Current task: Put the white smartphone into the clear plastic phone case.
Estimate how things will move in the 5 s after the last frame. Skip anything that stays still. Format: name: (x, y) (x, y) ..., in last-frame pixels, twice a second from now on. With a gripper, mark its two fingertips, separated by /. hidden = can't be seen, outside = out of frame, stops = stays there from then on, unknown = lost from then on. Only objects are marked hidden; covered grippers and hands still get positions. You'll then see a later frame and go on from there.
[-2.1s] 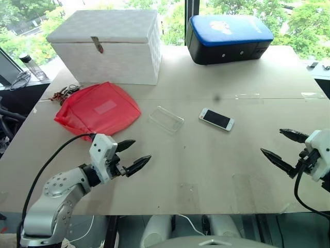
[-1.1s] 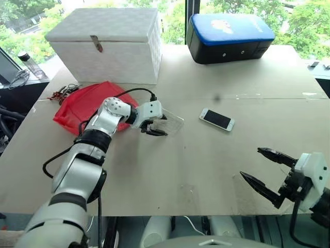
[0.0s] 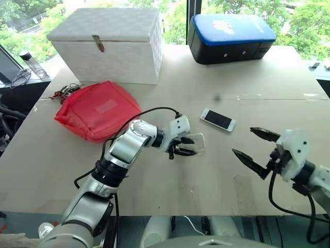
white smartphone: (217, 119) (217, 119) (211, 119) (203, 119) (193, 135) (192, 142) (188, 146) (185, 146) (184, 146) (186, 149) (188, 151)
clear plastic phone case: (186, 144) (184, 144) (184, 144) (184, 144) (183, 144) (182, 145) (183, 147) (181, 148) (182, 149) (183, 151) (183, 151)
left gripper: (195, 143)/(197, 153) (160, 128)/(171, 149) (145, 135)/(157, 156) (137, 141)/(149, 162) (132, 144)/(145, 164) (133, 148)/(145, 168) (134, 149)/(147, 169) (137, 149)/(150, 169) (139, 150)/(152, 170) (141, 148)/(155, 168) (145, 147)/(158, 166)
right gripper: (250, 129)/(232, 149) (224, 109)/(212, 127) (214, 111)/(206, 128) (204, 110)/(200, 129) (191, 125)/(191, 144) (189, 132)/(192, 151) (186, 136)/(191, 154) (182, 136)/(190, 154) (179, 135)/(189, 155) (182, 137)/(190, 159) (186, 139)/(191, 163)

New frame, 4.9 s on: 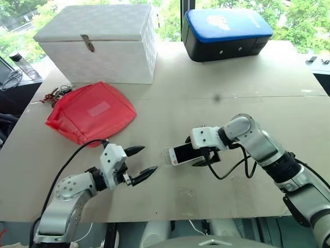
white smartphone: (188, 152) (187, 145) (187, 135) (186, 135) (183, 141) (182, 142) (183, 141) (183, 141) (188, 142) (183, 140) (188, 140)
clear plastic phone case: (183, 153) (183, 145) (184, 136) (182, 135) (179, 141) (179, 142) (179, 142) (178, 143) (178, 144) (178, 145) (177, 146)
left gripper: (145, 147)/(158, 166) (144, 146)/(158, 166) (139, 136)/(152, 155) (139, 132)/(153, 152) (142, 132)/(155, 152) (140, 133)/(152, 153) (132, 147)/(144, 167) (128, 148)/(141, 168) (127, 151)/(140, 172) (128, 155)/(140, 175) (128, 158)/(140, 177)
right gripper: (186, 141)/(192, 165) (185, 131)/(188, 154) (197, 122)/(195, 143) (197, 122)/(196, 143) (193, 129)/(194, 151) (186, 130)/(187, 152) (185, 131)/(184, 151) (184, 131)/(184, 150) (187, 132)/(189, 150) (184, 130)/(184, 149) (189, 130)/(189, 150)

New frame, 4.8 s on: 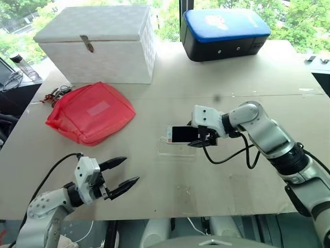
white smartphone: (187, 134) (190, 148) (186, 145) (185, 144) (187, 140) (191, 136) (195, 133) (192, 129) (190, 128) (185, 132) (189, 137)
clear plastic phone case: (177, 146) (177, 146) (177, 146) (177, 146) (179, 143) (183, 138) (187, 134) (184, 133) (184, 131) (185, 131) (190, 136)
left gripper: (127, 158)/(140, 177) (128, 158)/(140, 178) (131, 160)/(143, 179) (134, 159)/(145, 178) (141, 149)/(153, 167) (149, 137)/(162, 155) (156, 123)/(169, 139) (156, 127)/(167, 139) (159, 130)/(167, 137) (162, 129)/(168, 133) (168, 127)/(172, 132)
right gripper: (187, 125)/(188, 145) (191, 138)/(192, 158) (187, 135)/(186, 154) (185, 135)/(186, 153) (193, 131)/(193, 149) (204, 126)/(202, 145) (212, 123)/(208, 141) (215, 120)/(208, 137) (217, 117)/(207, 133) (215, 118)/(204, 134) (223, 130)/(210, 147)

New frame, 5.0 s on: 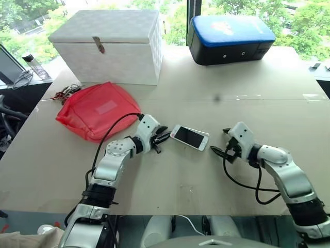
white smartphone: (189, 137) (195, 141) (197, 141) (194, 137) (193, 137) (195, 133) stops
left gripper: (168, 127)/(172, 132) (174, 128)/(177, 133) (177, 128)/(181, 133) (175, 126)/(179, 131) (166, 125)/(172, 129) (164, 134)/(168, 139) (161, 140)/(165, 145) (162, 138)/(164, 142) (163, 139)/(163, 140) (161, 140)/(161, 142) (161, 132)/(162, 134)
right gripper: (223, 130)/(210, 147) (220, 135)/(210, 154) (219, 136)/(209, 155) (218, 133)/(208, 152) (214, 133)/(206, 154) (217, 126)/(207, 145) (207, 120)/(201, 133) (188, 125)/(187, 130) (180, 130)/(180, 133) (177, 130)/(177, 133) (193, 122)/(193, 124)

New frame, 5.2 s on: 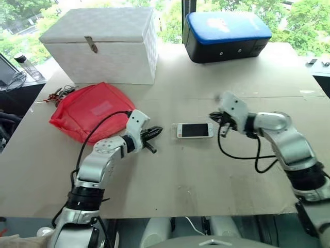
white smartphone: (195, 130) (190, 130) (188, 131) (188, 132) (187, 132) (187, 133) stops
left gripper: (162, 128)/(163, 129) (170, 129)/(171, 130) (169, 129)/(170, 131) (171, 128)/(172, 130) (182, 130)/(182, 132) (180, 132)/(180, 135) stops
right gripper: (209, 114)/(209, 116) (209, 129)/(209, 131) (206, 133)/(205, 135) (206, 128)/(205, 131) (200, 121)/(200, 123) (199, 128)/(199, 130) (198, 131)/(197, 134) (203, 139)/(202, 141) (197, 131)/(197, 134) (198, 136)/(198, 138) (199, 136)/(198, 139)

